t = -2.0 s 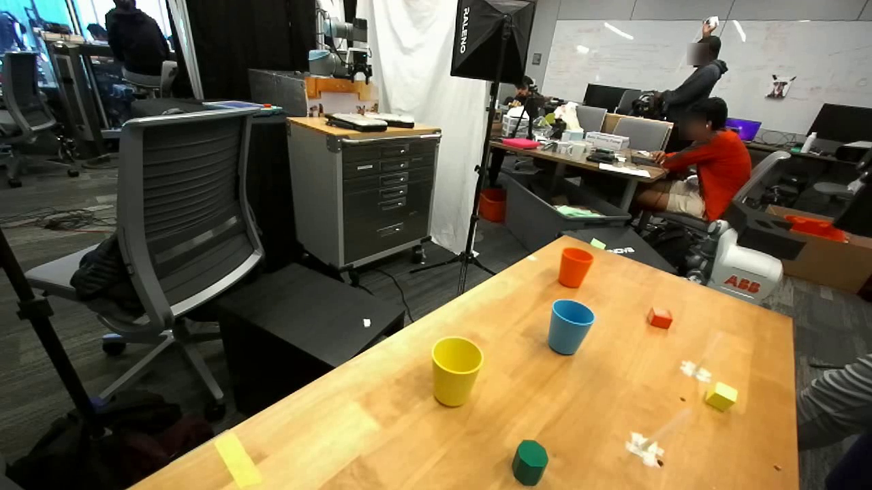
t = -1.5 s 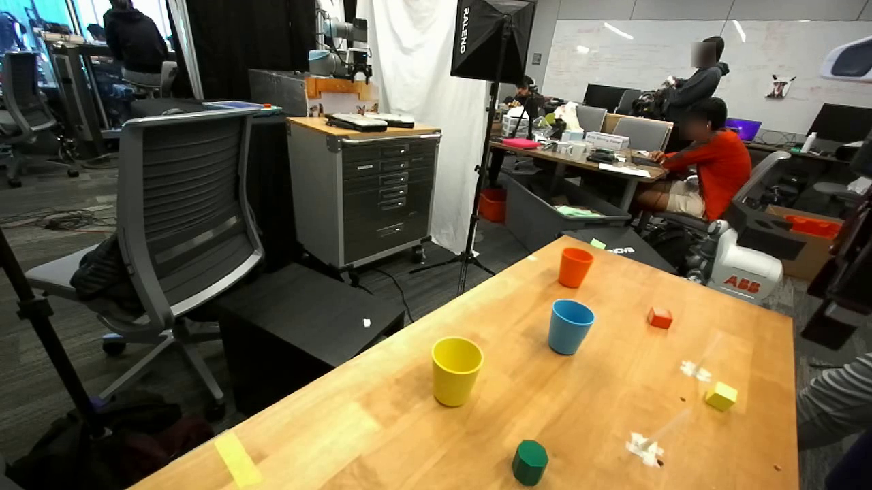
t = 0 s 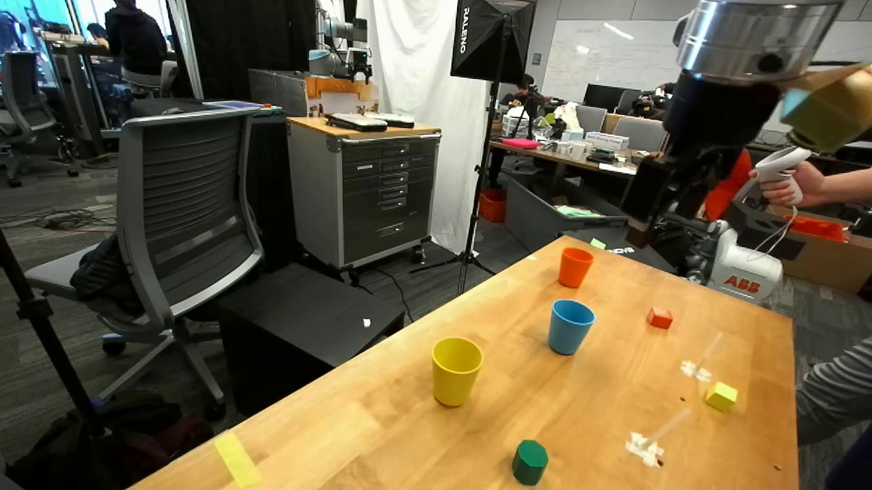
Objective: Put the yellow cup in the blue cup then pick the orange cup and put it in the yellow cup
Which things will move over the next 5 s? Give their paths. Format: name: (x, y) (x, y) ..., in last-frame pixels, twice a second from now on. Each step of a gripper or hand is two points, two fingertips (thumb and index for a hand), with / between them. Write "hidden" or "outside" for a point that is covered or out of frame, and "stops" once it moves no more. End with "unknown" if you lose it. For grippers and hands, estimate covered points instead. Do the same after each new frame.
human hand: (774, 163)/(759, 182) (808, 184)/(782, 197) (808, 197)/(779, 210) (808, 203)/(780, 217) (845, 189)/(823, 201) (866, 187)/(847, 199) (857, 209)/(833, 222) (848, 231)/(820, 246) (849, 238)/(820, 254) (852, 245)/(823, 262) (854, 248)/(826, 265)
gripper: (681, 214)/(636, 241) (585, 233)/(536, 266) (573, 276)/(525, 312) (579, 254)/(533, 282) (563, 264)/(517, 295) (574, 264)/(528, 295) (563, 279)/(518, 311) (510, 287)/(467, 321) (493, 320)/(453, 359) (499, 319)/(462, 356) (505, 322)/(468, 358)

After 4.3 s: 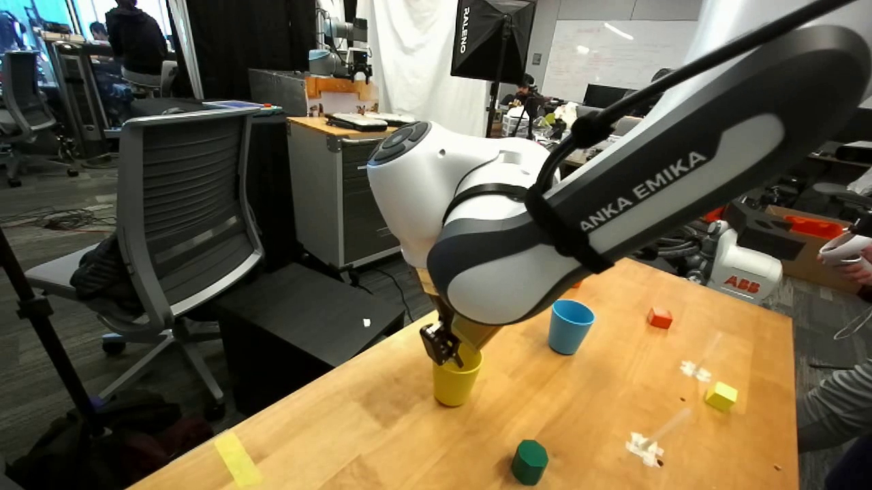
yellow cup: (456, 372) (457, 371) (461, 370) (460, 363) (456, 361) (450, 363) (442, 367) (438, 366) (437, 359) (439, 350) (482, 318)
human hand: (850, 242)/(822, 259) (854, 250)/(826, 266) (853, 244)/(826, 261) (849, 244)/(822, 261) (854, 241)/(829, 258) (862, 235)/(840, 250) (867, 230)/(846, 244) (867, 230)/(847, 244) outside outside outside
gripper: (498, 322)/(460, 360) (503, 318)/(466, 354) (500, 333)/(474, 359) (484, 337)/(479, 343) (474, 331)/(470, 334) (469, 331)/(466, 334) (454, 336)/(452, 338) (451, 338)/(449, 340) (447, 338)/(445, 340) (452, 319)/(450, 321) (494, 286)/(491, 288)

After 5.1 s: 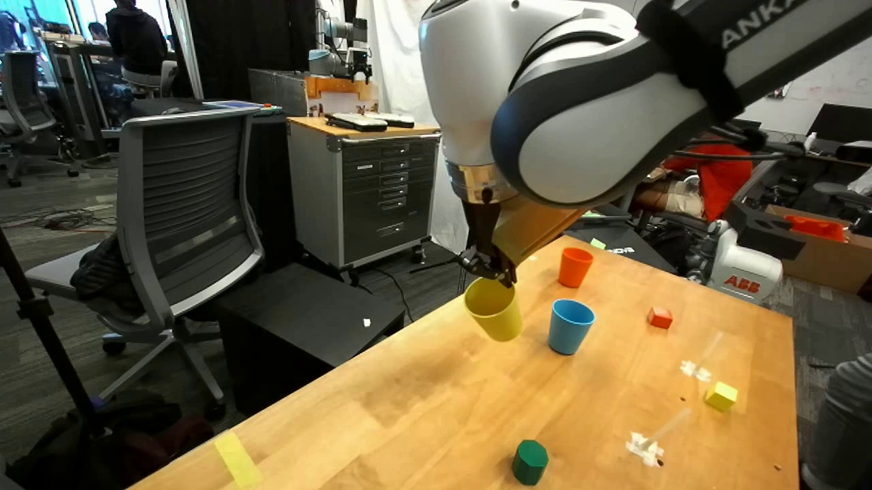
yellow cup: (493, 309) (534, 294) (575, 278) (594, 274) (586, 278) (573, 284) (564, 293) (563, 304) (563, 311) (563, 316) (563, 321)
gripper: (509, 280)/(506, 281) (559, 267)/(557, 269) (594, 250)/(592, 252) (612, 247)/(610, 249) (613, 248)/(611, 250) (589, 256)/(587, 257) (576, 269)/(574, 270) (575, 279)/(573, 281) (586, 294)/(577, 301) (597, 291)/(568, 311) (587, 300)/(574, 308)

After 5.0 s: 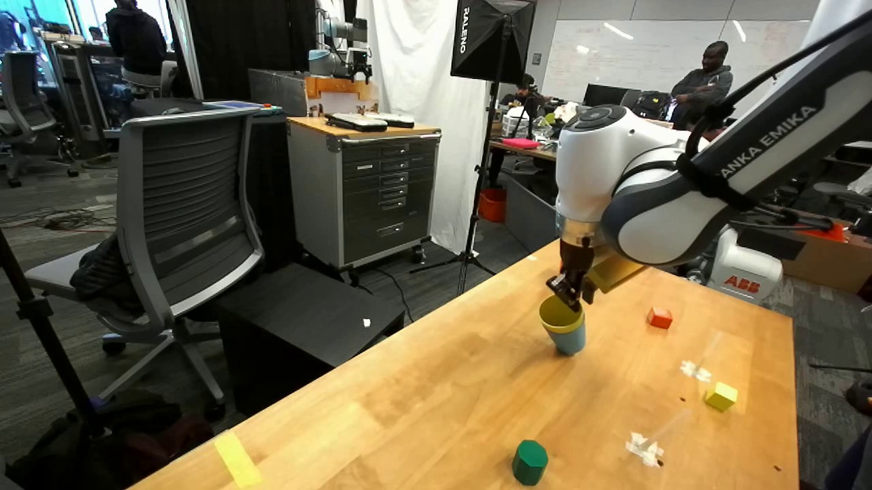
yellow cup: (563, 321) (566, 322) (573, 327) (595, 337) (603, 335) (581, 320) (565, 320) (565, 336) (565, 331) (572, 329) (576, 329)
blue cup: (565, 328) (567, 329) (574, 334) (595, 343) (603, 342) (581, 327) (565, 326) (565, 341) (565, 337) (570, 336) (574, 336)
gripper: (587, 300)/(574, 308) (582, 305)/(580, 306) (587, 311)/(584, 313) (612, 319)/(609, 321) (623, 319)/(620, 321) (594, 298)/(592, 300) (575, 298)/(573, 301) (578, 315)/(576, 318) (577, 311)/(575, 313) (591, 305)/(574, 323) (598, 297)/(570, 326)

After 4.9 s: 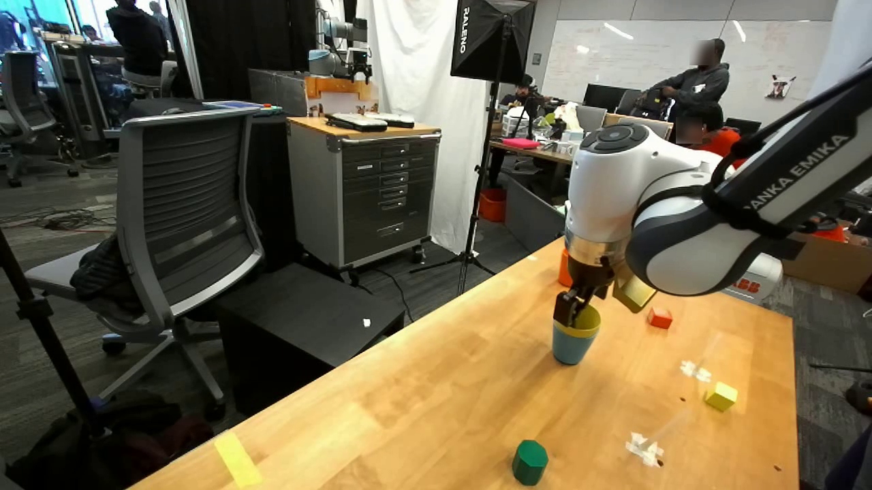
human hand: outside outside outside outside outside (850, 176)/(828, 191) (817, 185)/(796, 199) (786, 202)/(768, 215) (777, 225)/(760, 237) (782, 242)/(768, 253) (785, 257)/(772, 268)
gripper: (598, 297)/(570, 327) (598, 294)/(570, 323) (598, 283)/(569, 312) (600, 264)/(571, 294) (624, 217)/(597, 245) (662, 182)/(636, 205) (667, 159)/(640, 179) (632, 153)/(605, 173) (594, 182)/(569, 203) (582, 208)/(558, 228) (591, 234)/(567, 253)

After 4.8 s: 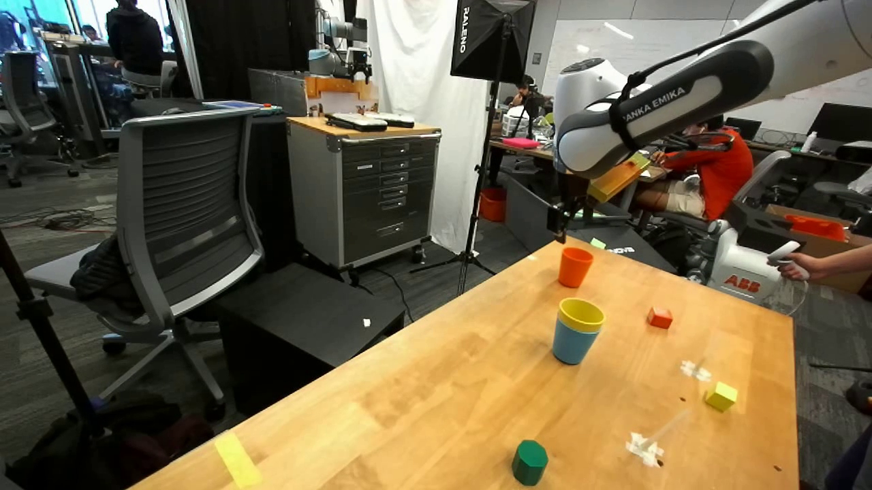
human hand: (788, 253)/(774, 265) (782, 262)/(770, 272) (771, 259)/(759, 269) (759, 256)/(748, 266) (750, 266)/(737, 276) (753, 262)/(739, 271) (762, 252)/(748, 263) (867, 209)/(847, 224) (853, 223)/(832, 240) (840, 231)/(819, 246) (831, 239)/(809, 252)
gripper: (588, 222)/(563, 242) (594, 246)/(570, 265) (598, 246)/(574, 265) (598, 239)/(575, 258) (594, 228)/(571, 247) (592, 243)/(569, 263) (589, 234)/(566, 253) (589, 233)/(566, 253) (588, 241)/(565, 261) (589, 246)/(567, 266) (588, 253)/(567, 273)

